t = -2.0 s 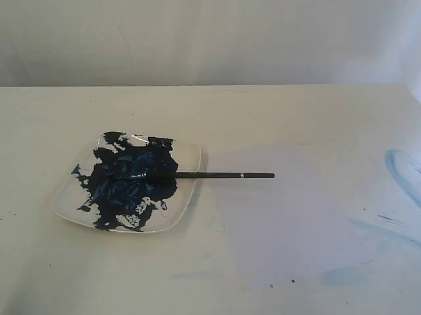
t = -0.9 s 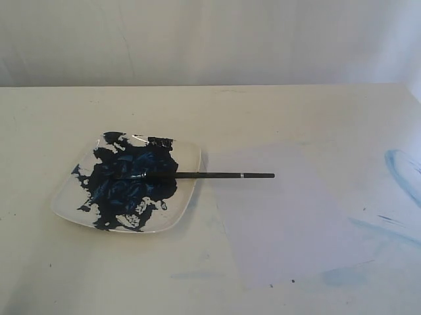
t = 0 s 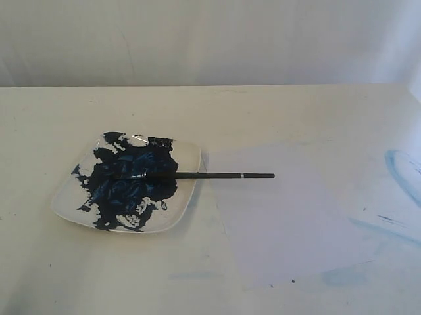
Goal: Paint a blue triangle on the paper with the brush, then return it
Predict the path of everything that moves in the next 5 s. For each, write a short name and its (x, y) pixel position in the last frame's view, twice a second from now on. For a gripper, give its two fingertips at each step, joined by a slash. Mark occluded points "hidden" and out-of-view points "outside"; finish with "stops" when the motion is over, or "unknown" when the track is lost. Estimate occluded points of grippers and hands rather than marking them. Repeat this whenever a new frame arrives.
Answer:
robot's right gripper: outside (336, 161)/(336, 161) (255, 149)/(255, 149) (207, 159)/(207, 159) (205, 160)/(206, 162) (203, 158)/(212, 175) (211, 170)/(219, 187) (217, 172)/(225, 189) (216, 161)/(224, 178) (220, 161)/(227, 177) (211, 162)/(219, 178)

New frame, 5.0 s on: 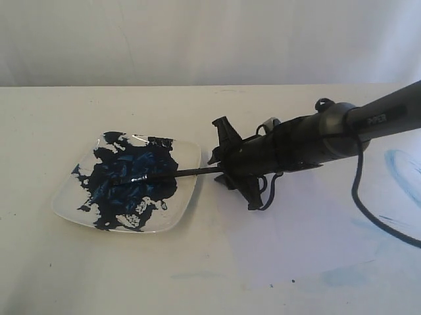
black paintbrush: (192, 172) (191, 171) (189, 170) (183, 163) (166, 132) (149, 100) (146, 86) (155, 89) (153, 83) (156, 92) (156, 97)
robot's right gripper: (211, 162)/(219, 178) (215, 160)/(221, 177) (221, 165)/(222, 171) (218, 156)/(219, 161) (212, 85)/(215, 90) (156, 38)/(161, 39) (112, 52)/(118, 50) (136, 72)/(141, 70) (134, 51)/(140, 50) (142, 60)/(147, 59) (145, 70)/(151, 69)

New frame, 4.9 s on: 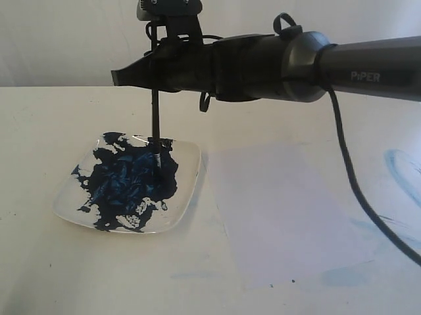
black paintbrush: (155, 100) (159, 85) (174, 91) (179, 56) (215, 17) (257, 21) (287, 45) (316, 69) (332, 72) (345, 79) (358, 72)
robot's right gripper: (142, 70)/(148, 69) (148, 51)/(154, 51) (171, 73)/(177, 73) (173, 13)/(179, 14) outside outside outside outside outside (347, 2)/(351, 1) outside

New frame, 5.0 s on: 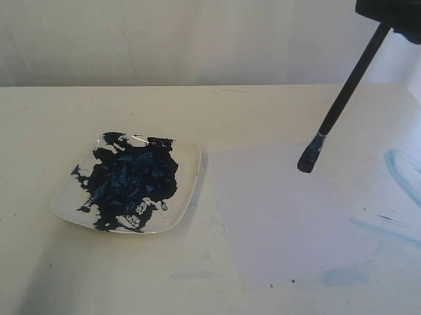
black paintbrush: (358, 72) (356, 73) (357, 74) (363, 72) (369, 70) (357, 80) (354, 84) (359, 80) (310, 80) (299, 98) (303, 97)
robot's left gripper: outside outside outside (125, 137)/(126, 138) (269, 210)/(271, 212) (287, 258)/(289, 261) (294, 287)/(296, 290) (293, 296)/(295, 299) (295, 296)/(297, 298) (295, 296)/(297, 298) (296, 299)/(299, 302)
robot's right gripper: outside outside outside outside outside (364, 2)/(370, 2) (359, 6)/(364, 5) (362, 5)/(368, 5) (305, 28)/(308, 26) (287, 66)/(289, 65) (289, 70)/(292, 68)

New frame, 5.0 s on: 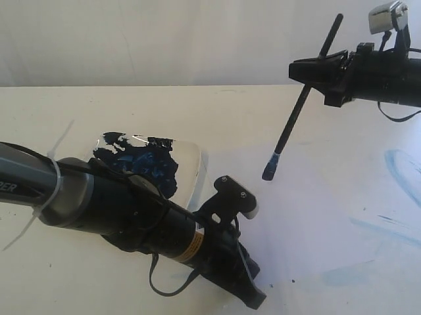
black paintbrush: (303, 97) (292, 103) (291, 105) (294, 105) (299, 105) (319, 98) (336, 92) (327, 80) (316, 70) (289, 86) (285, 89)
robot's right gripper: (289, 69)/(292, 67) (273, 76)/(276, 74) (274, 79)/(277, 77) (276, 80)/(279, 78) (286, 76)/(289, 74) (305, 76)/(308, 74) (324, 65)/(327, 63) (310, 47)/(312, 47) (306, 24)/(312, 22) (275, 55)/(280, 54) (271, 60)/(276, 59)

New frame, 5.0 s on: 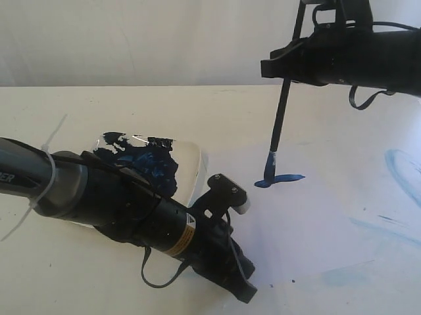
black paintbrush: (285, 89) (283, 92) (280, 94) (278, 92) (277, 93) (279, 97) (282, 98) (283, 99) (282, 101) (286, 100) (286, 96)
robot's right gripper: (272, 59)/(277, 58) (267, 60)/(272, 59) (264, 70)/(269, 70) (267, 66)/(271, 66) (265, 67)/(270, 67) (268, 71)/(273, 70) (272, 69)/(277, 69) (271, 67)/(276, 67) (271, 70)/(275, 70) (277, 68)/(282, 68) (277, 66)/(282, 66)

